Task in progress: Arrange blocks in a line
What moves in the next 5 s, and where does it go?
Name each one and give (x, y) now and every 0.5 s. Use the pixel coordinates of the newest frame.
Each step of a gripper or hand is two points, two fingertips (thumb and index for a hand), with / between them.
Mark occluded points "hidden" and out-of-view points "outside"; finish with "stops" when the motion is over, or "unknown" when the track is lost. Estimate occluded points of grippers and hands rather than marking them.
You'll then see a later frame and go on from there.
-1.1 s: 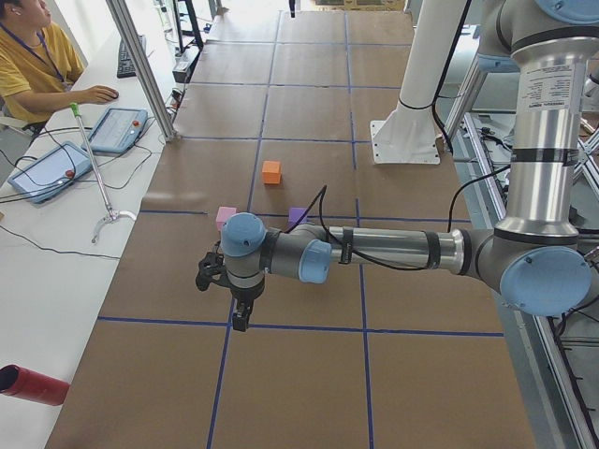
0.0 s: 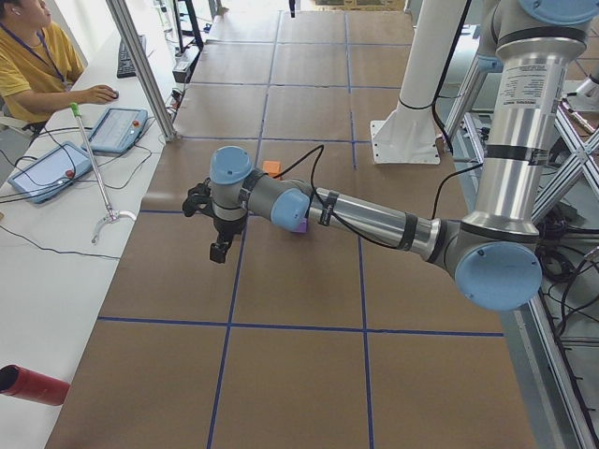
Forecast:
orange block: (271, 172) (271, 172) (271, 172) (271, 172) (271, 172) (271, 179) (269, 194) (267, 209) (266, 216) stops
left gripper: (217, 262)/(225, 250) (236, 213)/(241, 204) (253, 179)/(255, 171) (262, 179)/(264, 169) (268, 180)/(270, 169) (270, 187)/(271, 176) (267, 202)/(269, 191) (265, 216)/(267, 205) (254, 226)/(257, 215) (237, 233)/(241, 222) (231, 271)/(235, 259)

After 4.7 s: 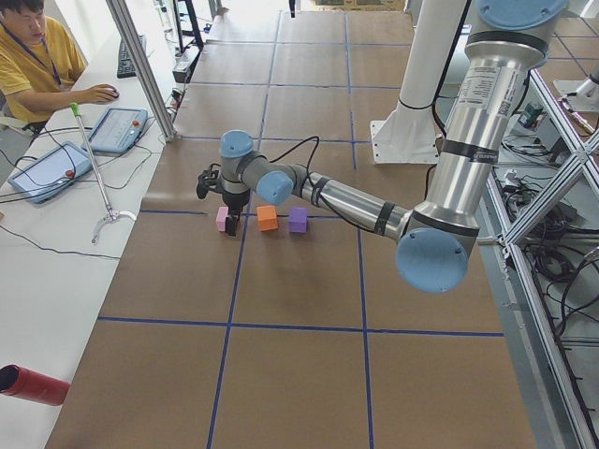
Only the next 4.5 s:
left gripper: (230, 236)/(234, 224) (231, 297)/(236, 285) (232, 325)/(238, 312) (234, 327)/(239, 315) (236, 330)/(241, 317) stops
person's hand: (107, 89)/(118, 93) (107, 89)/(117, 93) (104, 88)/(114, 90) (101, 87)/(109, 86) (97, 86)/(104, 82) (74, 65)/(80, 57) (45, 36)/(48, 25) (36, 27)/(39, 16) stops

